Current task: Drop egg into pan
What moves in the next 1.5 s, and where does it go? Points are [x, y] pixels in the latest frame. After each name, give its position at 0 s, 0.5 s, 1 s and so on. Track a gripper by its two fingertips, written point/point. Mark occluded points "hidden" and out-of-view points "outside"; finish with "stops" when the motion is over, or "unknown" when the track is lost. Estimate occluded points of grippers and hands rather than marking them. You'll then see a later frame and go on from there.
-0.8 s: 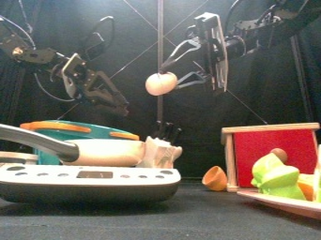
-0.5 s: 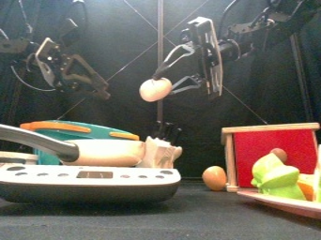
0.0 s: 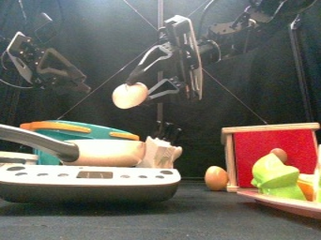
pale toy egg: [130, 95] [114, 121] [103, 135] [104, 135]
left gripper: [87, 77]/[90, 91] [85, 76]/[89, 89] [79, 74]/[85, 89] [78, 75]/[85, 90]
right gripper: [128, 83]/[139, 102] [110, 109]/[124, 126] [98, 125]/[113, 137] [98, 126]/[114, 136]

